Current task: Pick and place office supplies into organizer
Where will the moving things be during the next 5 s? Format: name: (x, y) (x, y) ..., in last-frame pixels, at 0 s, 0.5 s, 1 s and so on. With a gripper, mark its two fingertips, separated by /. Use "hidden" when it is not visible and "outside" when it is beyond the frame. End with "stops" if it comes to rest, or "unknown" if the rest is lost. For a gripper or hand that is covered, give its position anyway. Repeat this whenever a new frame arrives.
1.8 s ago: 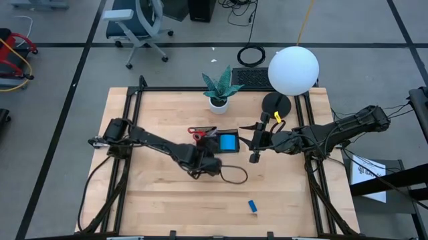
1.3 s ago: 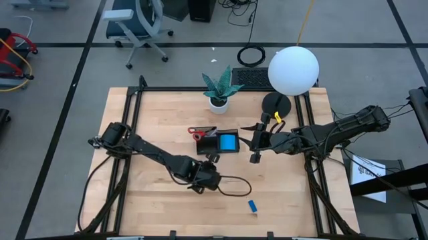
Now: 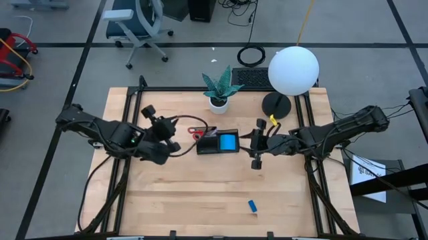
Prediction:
robot's right gripper: (238, 145)/(239, 137) (237, 165)/(236, 157) (251, 184)/(249, 176) (258, 202)/(255, 194) (260, 213)/(255, 198) (259, 213)/(253, 199) (256, 211)/(251, 198) (253, 212)/(248, 199) (256, 212)/(251, 199) (256, 211)/(252, 201) (255, 209)/(253, 203)

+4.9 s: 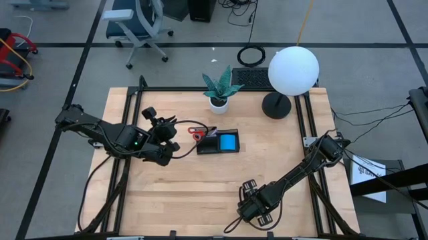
robot's right gripper: (256, 209)/(253, 203) (253, 206)/(252, 204) (251, 204)/(250, 202) (242, 195)/(241, 193) (224, 179)/(224, 177) (211, 157)/(211, 155) (208, 144)/(209, 142) (209, 144)/(209, 141) stops

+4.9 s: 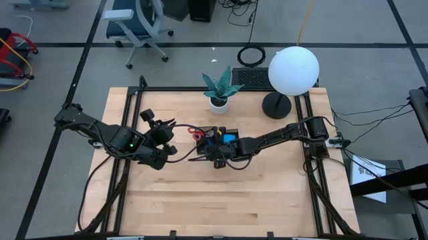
robot's left gripper: (175, 119)/(176, 121) (175, 119)/(176, 121) (175, 120)/(176, 121) (175, 120)/(176, 122) (175, 120)/(176, 122) (175, 120)/(176, 122) (175, 122)/(176, 124) (166, 124)/(167, 126) (170, 147)/(170, 149) (173, 149)/(173, 151) (185, 137)/(185, 139)
robot's right gripper: (209, 147)/(210, 139) (210, 148)/(211, 138) (210, 148)/(211, 138) (210, 149)/(210, 139) (210, 151)/(211, 139) (209, 152)/(210, 138) (210, 153)/(210, 139) (213, 151)/(214, 137) (212, 151)/(213, 136) (223, 154)/(224, 138) (234, 145)/(234, 130)

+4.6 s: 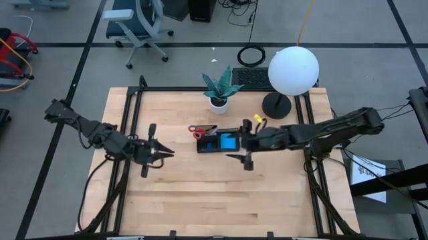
robot's left gripper: (175, 152)/(174, 154) (188, 136)/(188, 139) (187, 119)/(188, 121) (185, 120)/(185, 122) (179, 119)/(180, 121) (170, 119)/(170, 121) (159, 117)/(160, 119) (151, 116)/(151, 118) (150, 115)/(150, 117) (151, 116)/(151, 118) (163, 125)/(164, 127)
robot's right gripper: (225, 154)/(226, 137) (234, 145)/(234, 129) (234, 144)/(234, 129) (235, 142)/(235, 127) (247, 142)/(247, 127) (268, 141)/(266, 125) (279, 139)/(278, 123) (289, 137)/(287, 121) (307, 138)/(303, 121) (300, 140)/(297, 123) (275, 148)/(274, 132)

